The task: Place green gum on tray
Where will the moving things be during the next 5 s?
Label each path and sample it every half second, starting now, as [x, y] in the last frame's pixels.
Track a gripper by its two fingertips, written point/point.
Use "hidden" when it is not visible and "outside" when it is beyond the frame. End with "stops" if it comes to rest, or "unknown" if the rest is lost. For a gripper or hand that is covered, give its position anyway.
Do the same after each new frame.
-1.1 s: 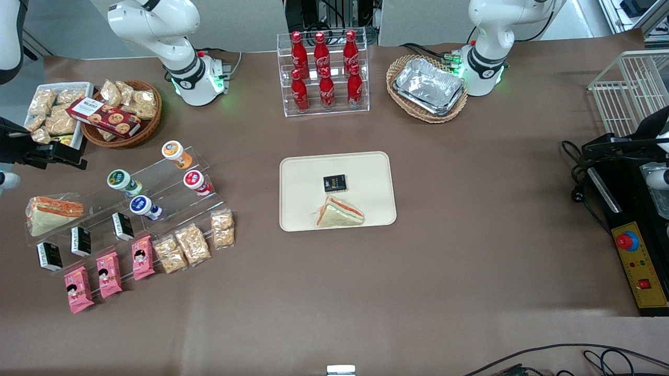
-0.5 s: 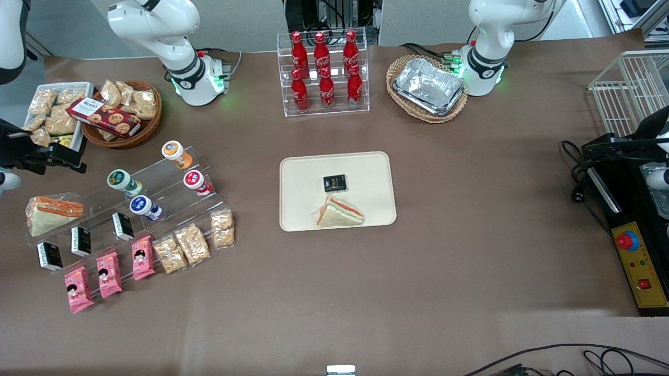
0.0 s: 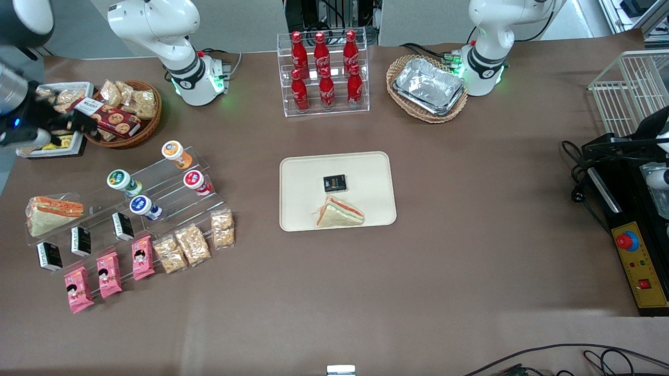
green gum bottle: [123, 183] [123, 183] [123, 183] [123, 183] [123, 183] [123, 183] [156, 169] [197, 152] [240, 145] [288, 168] [299, 170]
gripper: [63, 143]/[99, 138] [76, 131]/[110, 125] [98, 165]/[128, 162] [105, 173]/[134, 171] [112, 177]/[136, 175] [115, 178]/[132, 177] [86, 164]/[105, 162] [130, 131]/[152, 129] [241, 138]/[260, 139] [281, 161]/[297, 163] [289, 168]/[304, 170]

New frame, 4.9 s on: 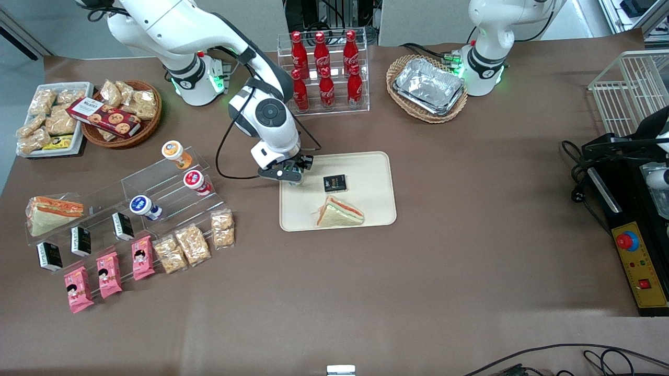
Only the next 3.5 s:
gripper: [288, 168]/[303, 170] [297, 165]/[312, 167] [293, 164]/[317, 168] [264, 172]/[292, 177] [177, 189]/[209, 193] [101, 182]/[137, 184] [90, 177]/[127, 179] [56, 164]/[95, 167]

